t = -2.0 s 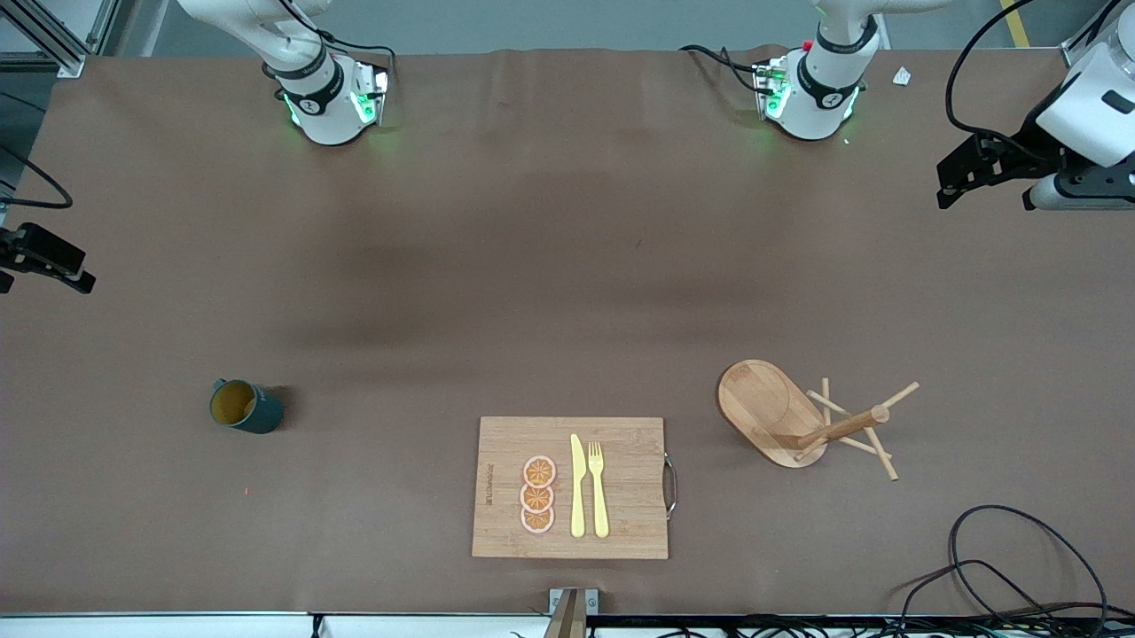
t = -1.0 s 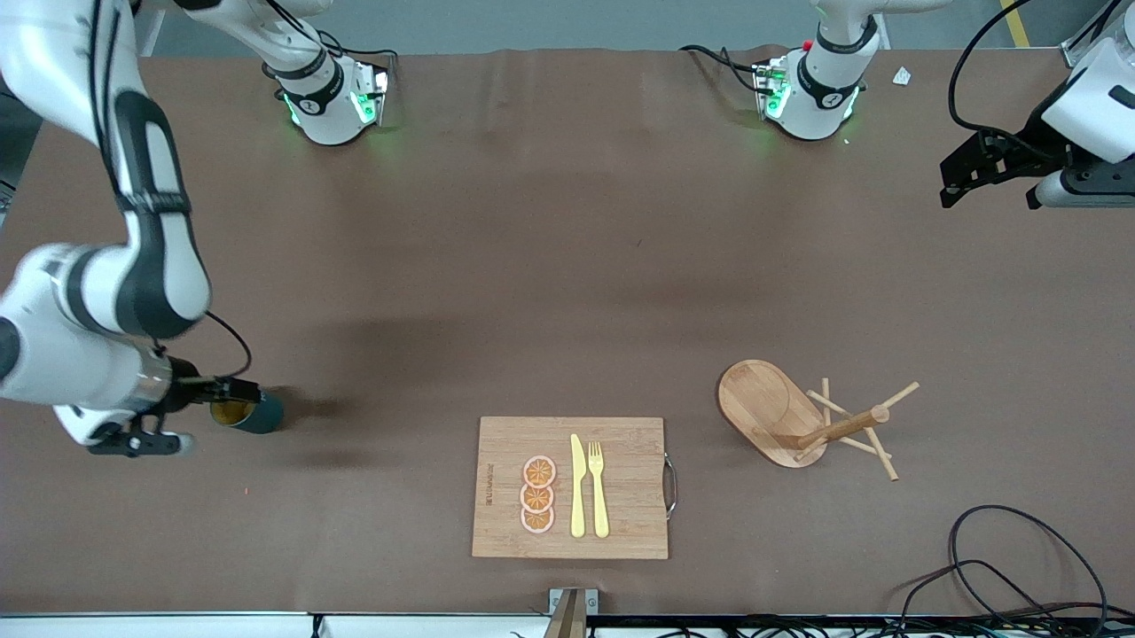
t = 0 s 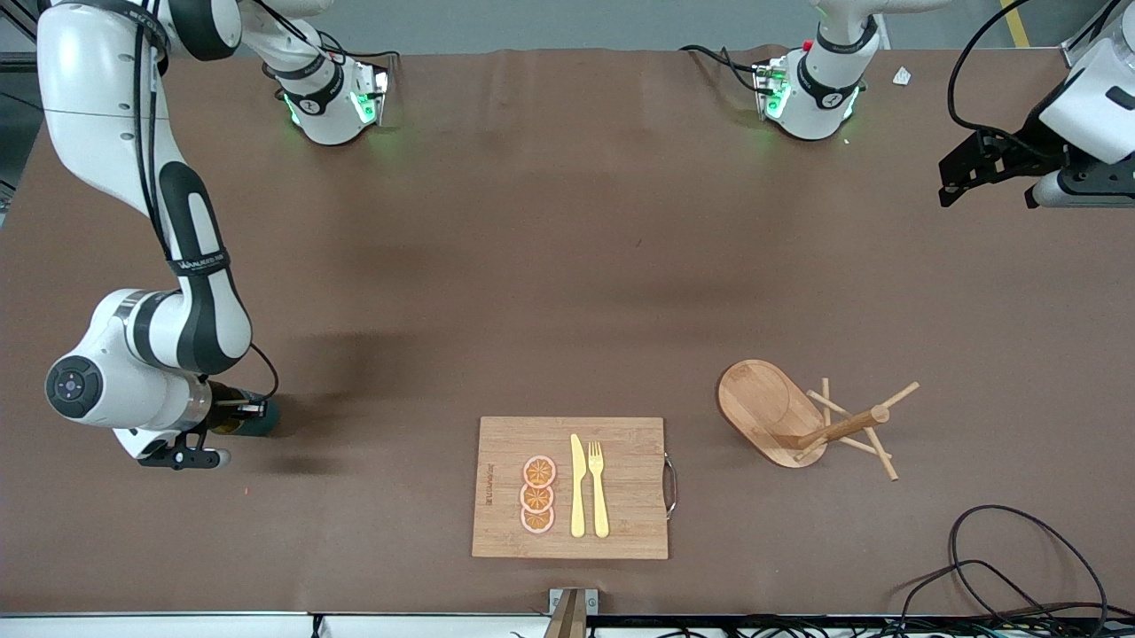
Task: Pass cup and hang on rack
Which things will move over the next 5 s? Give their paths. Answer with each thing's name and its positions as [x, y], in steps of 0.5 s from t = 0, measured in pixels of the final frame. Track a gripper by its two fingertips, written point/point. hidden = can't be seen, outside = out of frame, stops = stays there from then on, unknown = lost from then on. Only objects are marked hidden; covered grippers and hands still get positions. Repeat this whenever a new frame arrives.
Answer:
dark teal cup: [245, 408] [361, 409] [551, 373] [593, 370] stops
robot's left gripper: [944, 202]/[1023, 203] [944, 202]/[1022, 203] [943, 201]/[1021, 203] [942, 200]/[1021, 201] [926, 198]/[1004, 199] [817, 218]/[890, 206] [707, 262]/[773, 245] [632, 290]/[689, 269] [571, 308]/[620, 288] [570, 321]/[616, 304] [563, 325]/[607, 313]
robot's right gripper: [256, 412]/[258, 412] [373, 412]/[375, 412] [574, 372]/[576, 373] [594, 371]/[607, 376] [478, 406]/[527, 422] [259, 425]/[312, 444] [118, 377]/[178, 387] [64, 289]/[130, 299] [46, 292]/[114, 303] [15, 289]/[81, 304] [6, 296]/[81, 303]

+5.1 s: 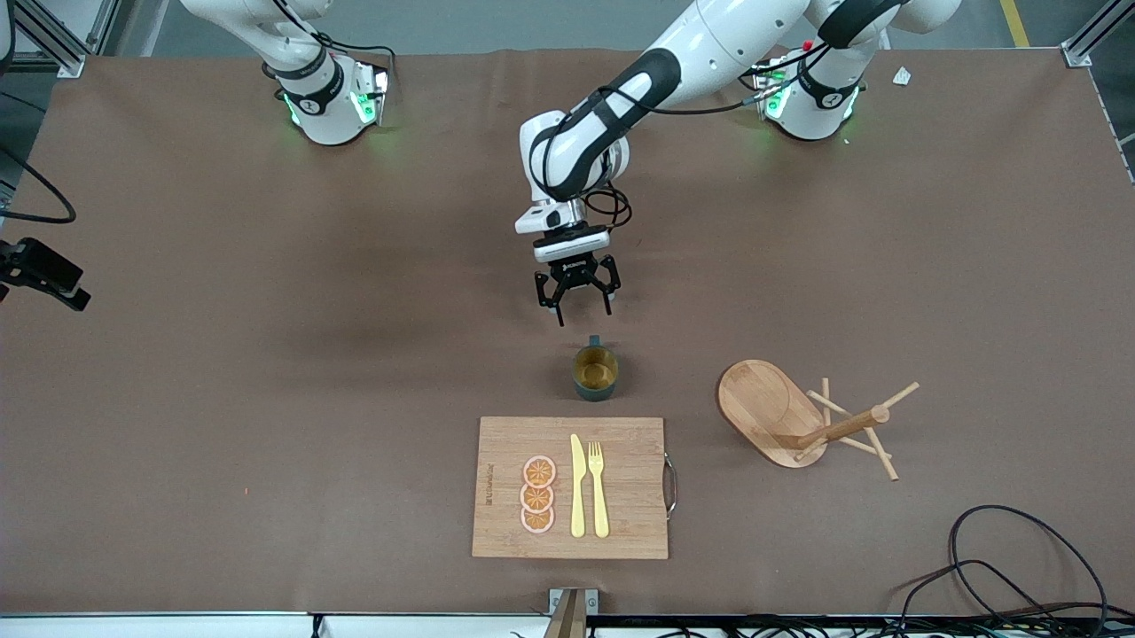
dark teal cup: [594, 370] [594, 370] [594, 370] [595, 372] [596, 376] [586, 368] [569, 354] [590, 352] [627, 361] [679, 366] [733, 362]
robot's left gripper: [563, 325]/[607, 314] [575, 337]/[618, 328] [583, 347]/[625, 339] [585, 355]/[617, 349] [590, 359]/[601, 357] [579, 352]/[589, 349] [554, 333]/[564, 328] [571, 326]/[581, 318] [621, 340]/[629, 330] [689, 358]/[693, 346] [757, 352]/[761, 339]

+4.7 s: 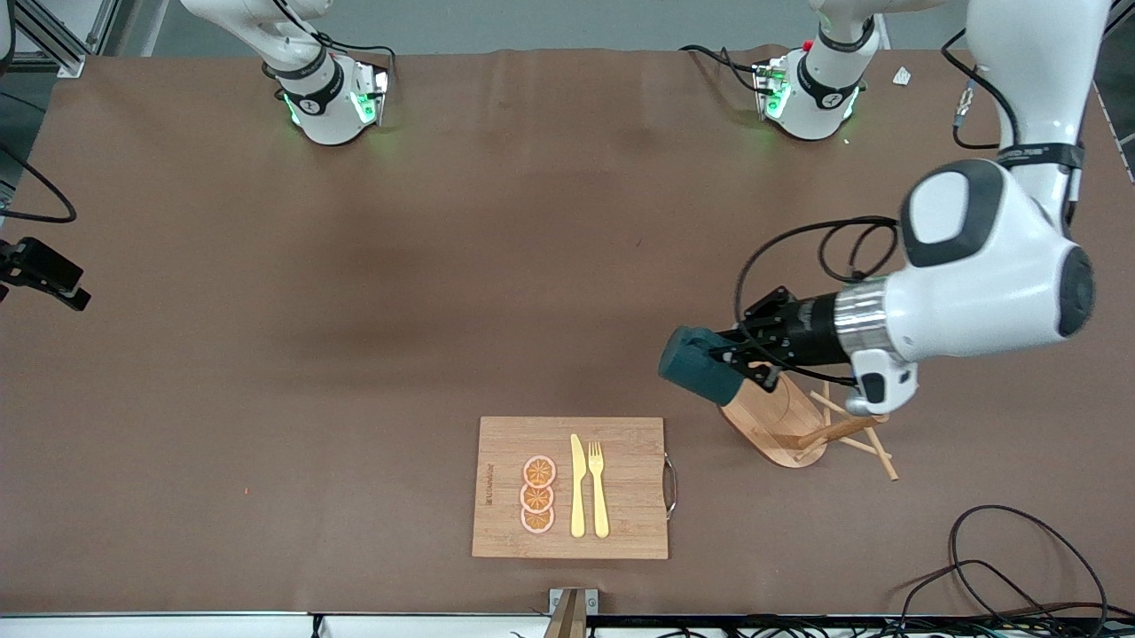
dark teal cup: [702, 363] [748, 361] [784, 371] [806, 382] [817, 388] [816, 400] stops
robot's left gripper: [714, 354]/[717, 341] [771, 354]/[774, 341] [800, 364]/[803, 351] [826, 379]/[828, 365] [840, 385]/[841, 371] [840, 393]/[841, 374] [841, 413]/[844, 353] [814, 383]/[828, 324] [803, 336]/[842, 290] [838, 295]/[896, 264] [926, 250]/[1003, 237]

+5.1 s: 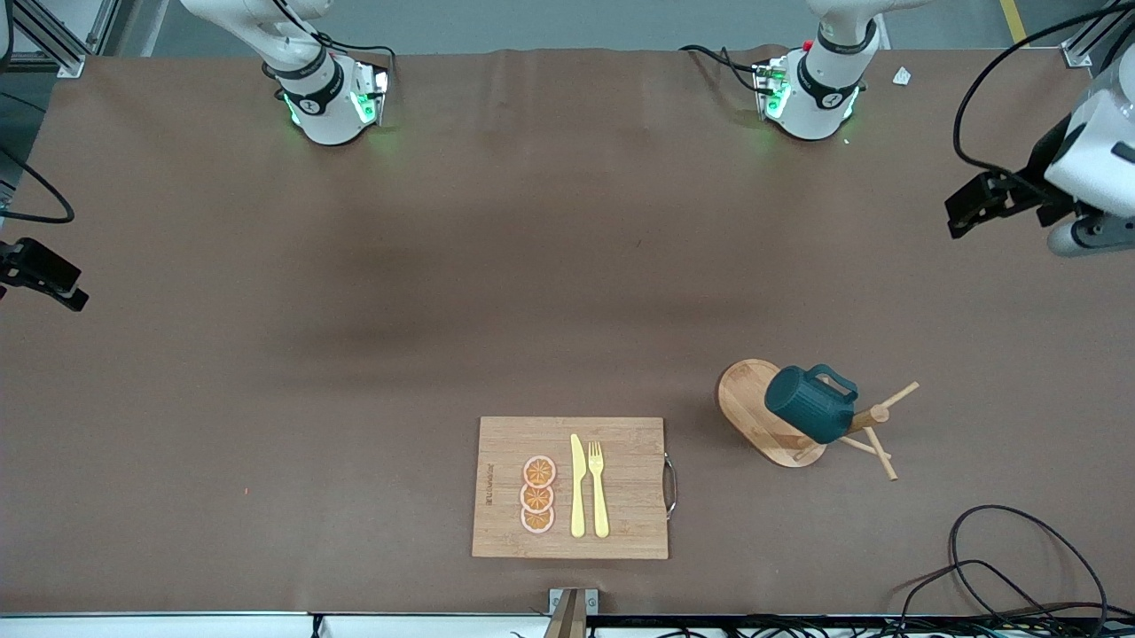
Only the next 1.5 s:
robot's left gripper: [952, 234]/[1033, 223] [935, 197]/[1015, 189] [928, 195]/[1007, 192] [937, 188]/[1015, 184]

